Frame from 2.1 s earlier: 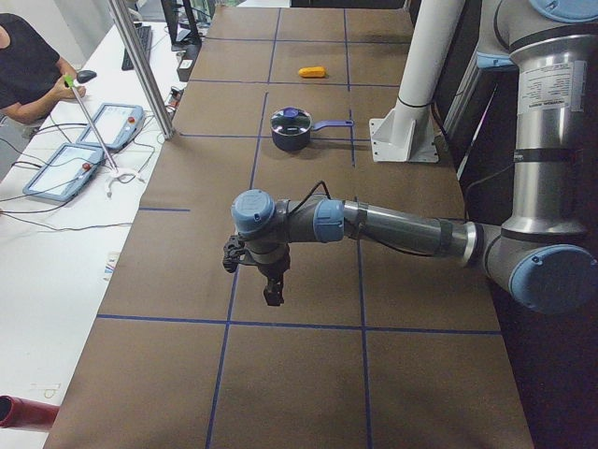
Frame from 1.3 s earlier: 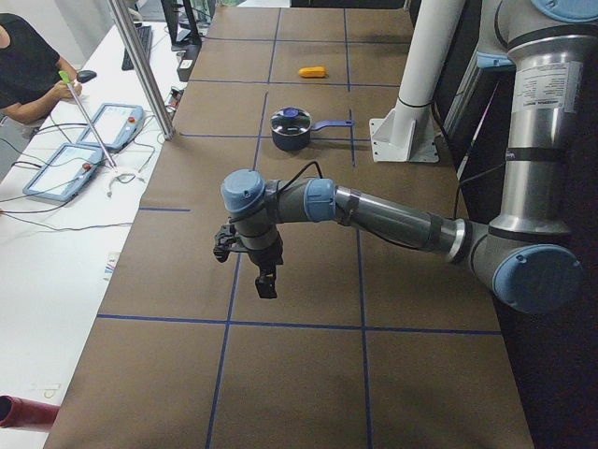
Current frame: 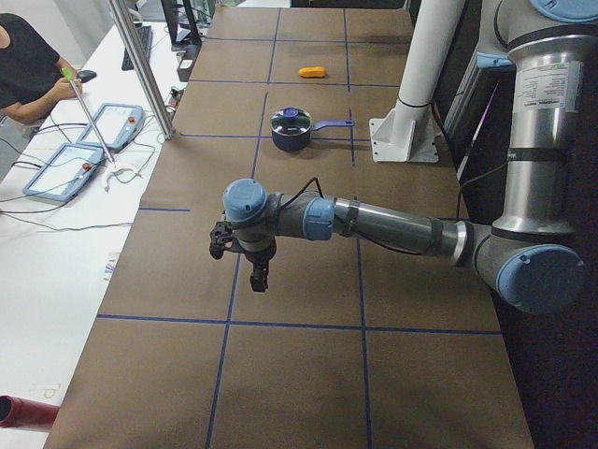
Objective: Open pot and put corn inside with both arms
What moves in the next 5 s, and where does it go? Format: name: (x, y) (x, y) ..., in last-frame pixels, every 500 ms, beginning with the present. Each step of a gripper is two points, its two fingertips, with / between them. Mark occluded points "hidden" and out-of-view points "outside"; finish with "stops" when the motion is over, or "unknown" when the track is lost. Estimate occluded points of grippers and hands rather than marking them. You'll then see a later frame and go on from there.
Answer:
glass pot lid with blue knob: (291, 120) (291, 120) (291, 120) (291, 120) (291, 120) (291, 120) (291, 120) (289, 113) (289, 125) (292, 157) (295, 189)
robot's left gripper: (265, 287)/(270, 256) (271, 205)/(275, 181) (298, 138)/(297, 120) (294, 116)/(291, 101) (294, 114)/(289, 101) (293, 116)/(288, 104) (293, 123)/(288, 110) (293, 120)/(289, 111) (291, 118)/(288, 107) (297, 166)/(297, 154) (295, 191)/(295, 179)

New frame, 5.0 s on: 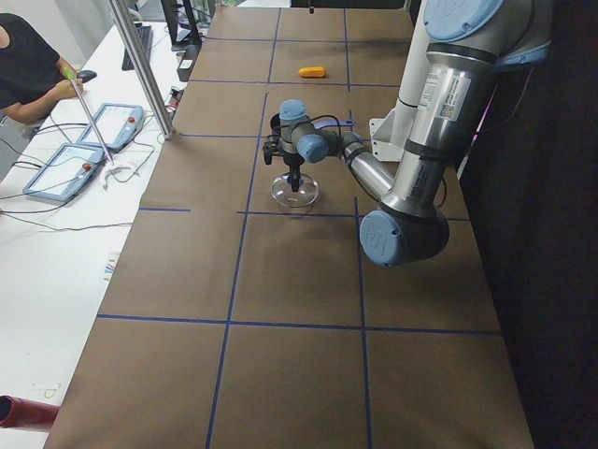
yellow corn cob: (311, 72) (311, 72) (311, 72) (311, 72) (311, 72) (308, 75) (304, 80) (299, 89) (292, 109) (291, 120) (291, 131)
robot's left gripper: (295, 191)/(295, 179) (297, 196)/(296, 180) (292, 201)/(291, 182) (286, 215)/(286, 194) stops
robot's right gripper: (313, 15)/(309, 9) (308, 21)/(306, 15) (304, 39)/(305, 34) (309, 62)/(311, 55) (313, 74)/(314, 66) (313, 77)/(313, 72) (312, 79)/(312, 76) (296, 96)/(298, 93) (290, 114)/(292, 111) (288, 118)/(291, 115) (289, 108)/(295, 101)

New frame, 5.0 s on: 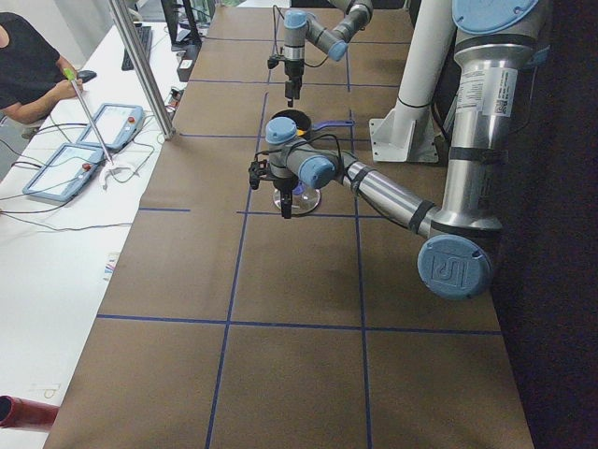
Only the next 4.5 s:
robot's left gripper: (288, 218)/(289, 197) (275, 245)/(283, 222) (250, 299)/(260, 269) (246, 327)/(256, 294) (245, 316)/(253, 283) (244, 306)/(253, 274) stops
robot's right gripper: (289, 107)/(295, 100) (298, 65)/(301, 58) (307, 27)/(305, 20) (311, 15)/(309, 9) (312, 13)/(309, 7) (312, 13)/(308, 7) (312, 12)/(308, 6) stops

